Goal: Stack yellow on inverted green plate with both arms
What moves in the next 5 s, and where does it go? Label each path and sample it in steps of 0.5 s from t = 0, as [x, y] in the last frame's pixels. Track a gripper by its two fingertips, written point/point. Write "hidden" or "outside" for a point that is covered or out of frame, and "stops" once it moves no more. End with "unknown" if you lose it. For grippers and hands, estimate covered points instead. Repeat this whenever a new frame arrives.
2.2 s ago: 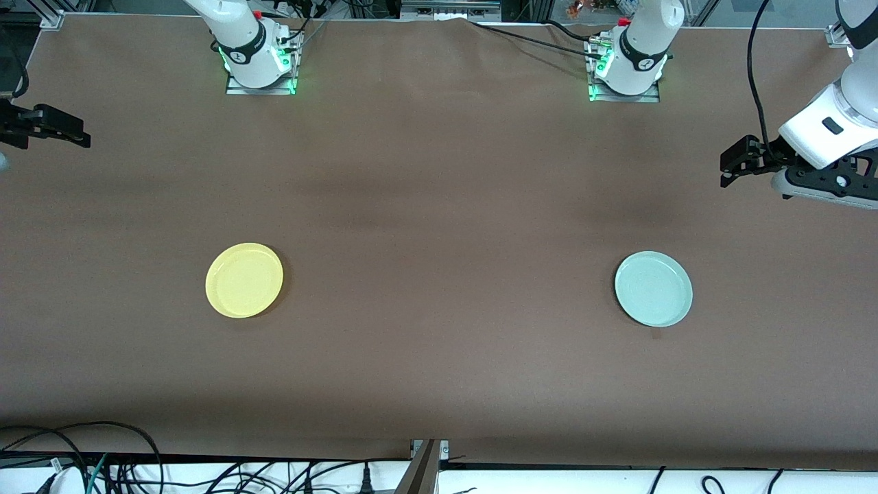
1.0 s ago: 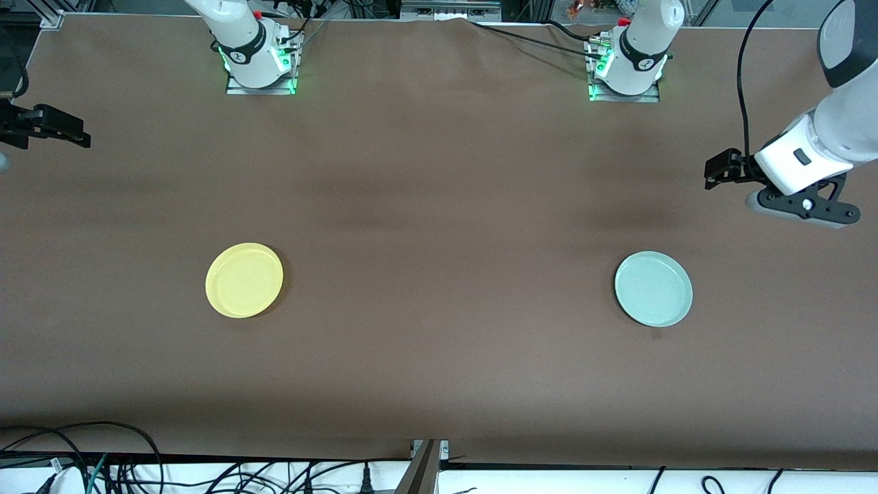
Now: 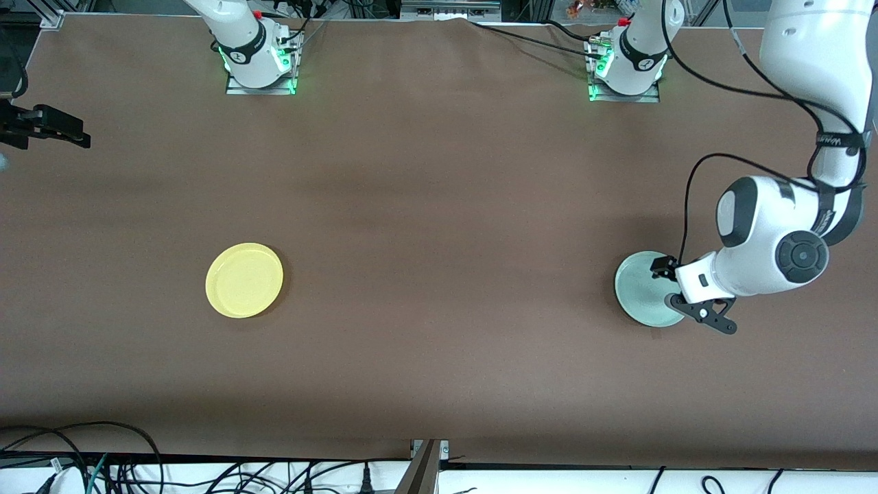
pale green plate: [653, 288] [653, 288] [651, 287] [647, 287] [643, 290] [625, 282] [596, 266] [554, 260] [538, 262] [514, 255] [498, 245]
robot's left gripper: [656, 275]/[693, 294] [667, 295]/[701, 316] [666, 294]/[688, 311] [676, 303]/[678, 305] [676, 313]/[677, 314] [663, 315]/[664, 316] [611, 290]/[612, 291] [559, 268]/[560, 269] [545, 261]/[545, 261] [513, 245]/[513, 245] [494, 227]/[494, 227]
robot's right gripper: [29, 144]/[86, 143] [29, 144]/[86, 143] [29, 144]/[86, 143] [30, 144]/[86, 143] [30, 144]/[87, 143] [30, 144]/[87, 143] [30, 144]/[87, 143] [30, 144]/[87, 143] [37, 154]/[91, 152] [80, 209]/[128, 208] [149, 261]/[186, 261]

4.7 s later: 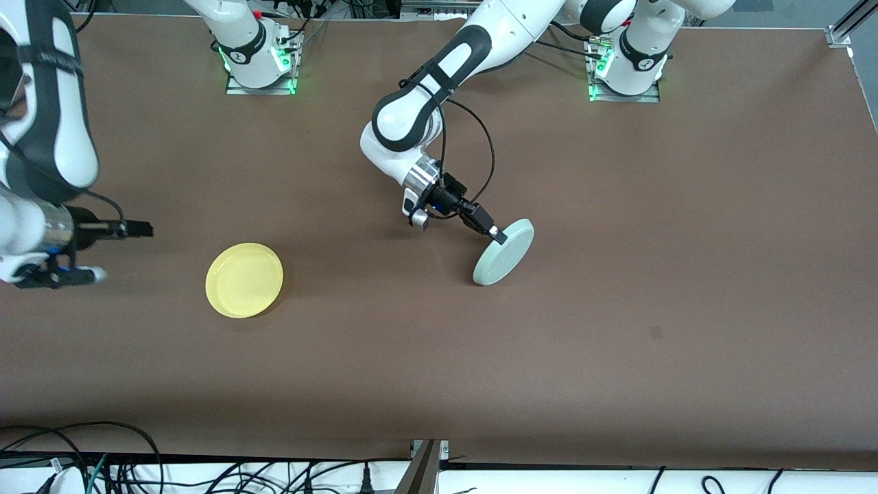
pale green plate: [503, 251] [494, 243] [479, 241] [461, 245] [453, 248] [449, 257] stops
yellow plate: [244, 280] [244, 280] [244, 280] [244, 280] [242, 280] [241, 283] [241, 286] [249, 285] [297, 279] [354, 270] [413, 256]
robot's left gripper: [505, 241]/[506, 241] [491, 225]/[492, 225] [468, 224]/[482, 221] [441, 230]/[473, 228] [425, 232]/[463, 229] [411, 238]/[449, 234] [450, 253]/[492, 250] [565, 274]/[615, 274] [669, 253]/[724, 257] [713, 219]/[768, 222] [720, 202]/[774, 208]
robot's right gripper: [104, 233]/[148, 231] [158, 268]/[195, 269] [178, 274]/[212, 275] [190, 275]/[222, 278] [205, 278]/[213, 278] [209, 279]/[210, 279] [204, 285]/[205, 285] [206, 283]/[208, 283] [243, 282]/[244, 282] [331, 263]/[332, 263] [400, 241]/[402, 241]

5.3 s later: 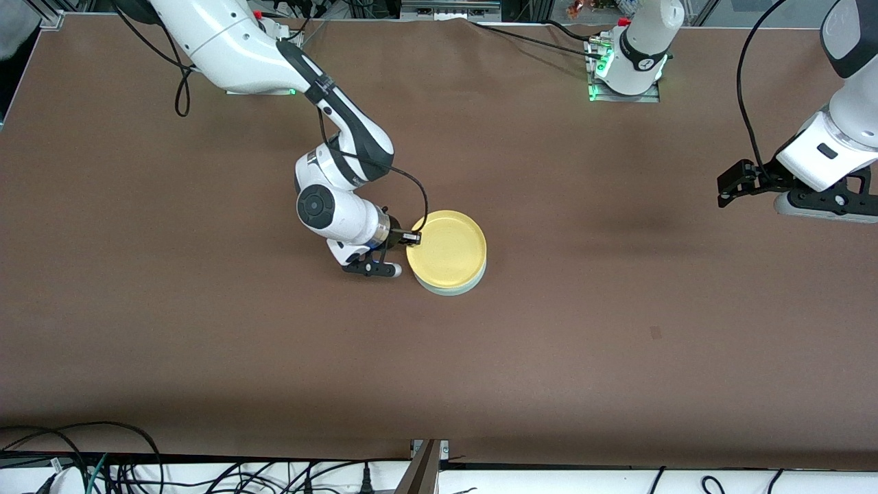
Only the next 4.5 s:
robot's left gripper: [721, 203]/[775, 208] [720, 203]/[775, 209] [722, 203]/[776, 209] [721, 202]/[775, 209] [718, 200]/[773, 207] [716, 197]/[771, 205] [716, 197]/[771, 205] [715, 197]/[771, 205] [707, 191]/[762, 201] [706, 190]/[762, 200]
robot's right gripper: [410, 243]/[411, 244] [417, 244]/[418, 244] [412, 248]/[413, 249] [412, 248]/[413, 248] [367, 257]/[389, 261] [238, 267]/[278, 270] [136, 242]/[182, 244] [47, 184]/[99, 189] [11, 142]/[67, 149] [22, 140]/[78, 146]

